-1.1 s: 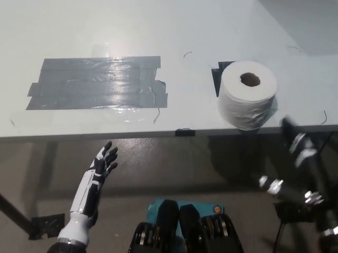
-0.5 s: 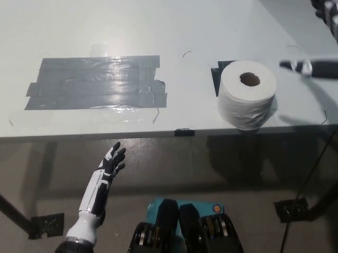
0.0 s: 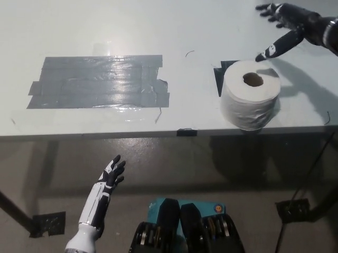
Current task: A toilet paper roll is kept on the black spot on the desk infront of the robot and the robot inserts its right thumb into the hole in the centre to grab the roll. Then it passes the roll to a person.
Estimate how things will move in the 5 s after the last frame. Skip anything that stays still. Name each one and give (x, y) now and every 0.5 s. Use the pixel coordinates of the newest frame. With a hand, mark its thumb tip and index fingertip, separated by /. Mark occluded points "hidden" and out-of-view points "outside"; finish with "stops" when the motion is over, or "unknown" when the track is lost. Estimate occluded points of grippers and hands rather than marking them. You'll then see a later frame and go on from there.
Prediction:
white toilet paper roll: (249, 95) (249, 95) (249, 95) (249, 95) (249, 95) (249, 95) (248, 96) (245, 97) (247, 90) (260, 79) (268, 61)
left robot hand: (113, 172)/(119, 155) (118, 172)/(123, 152) (120, 171)/(125, 150) (121, 171)/(126, 149) (121, 171)/(126, 149) (124, 169)/(126, 148) (128, 166)/(127, 146) (128, 163)/(128, 143) (129, 160)/(129, 140) (131, 155)/(131, 135) (134, 143)/(134, 123)
right robot hand: (257, 60)/(256, 8) (256, 64)/(248, 21) (252, 69)/(242, 28) (252, 76)/(240, 38) (252, 83)/(240, 49) (251, 87)/(240, 52) (248, 89)/(235, 58) (242, 88)/(232, 65) (249, 78)/(247, 60) (268, 76)/(270, 63) (276, 67)/(282, 58)

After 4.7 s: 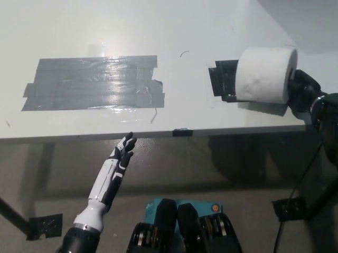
white toilet paper roll: (266, 75) (269, 51) (269, 30) (263, 15) (224, 22) (209, 49) (190, 42) hidden hidden hidden hidden
left robot hand: (132, 152)/(132, 132) (136, 137)/(136, 116) (135, 137)/(135, 116) (135, 137)/(135, 116) (135, 137)/(135, 116) (135, 137)/(136, 116) (135, 134)/(136, 114) (136, 132)/(136, 112) (134, 136)/(135, 116) (132, 146)/(133, 126) (129, 173)/(130, 153)
right robot hand: (277, 79)/(278, 67) (276, 60)/(285, 52) (275, 39)/(287, 31) (268, 26)/(281, 17) (236, 28)/(246, 13) (216, 48)/(233, 30) (198, 46)/(213, 15) (194, 9)/(224, 0) (215, 88)/(246, 45) (233, 161)/(260, 97) (234, 202)/(251, 156)
human hand: outside outside outside (164, 49)/(183, 91) (161, 61)/(180, 106) (175, 44)/(180, 92) (168, 20)/(165, 71) outside outside outside outside

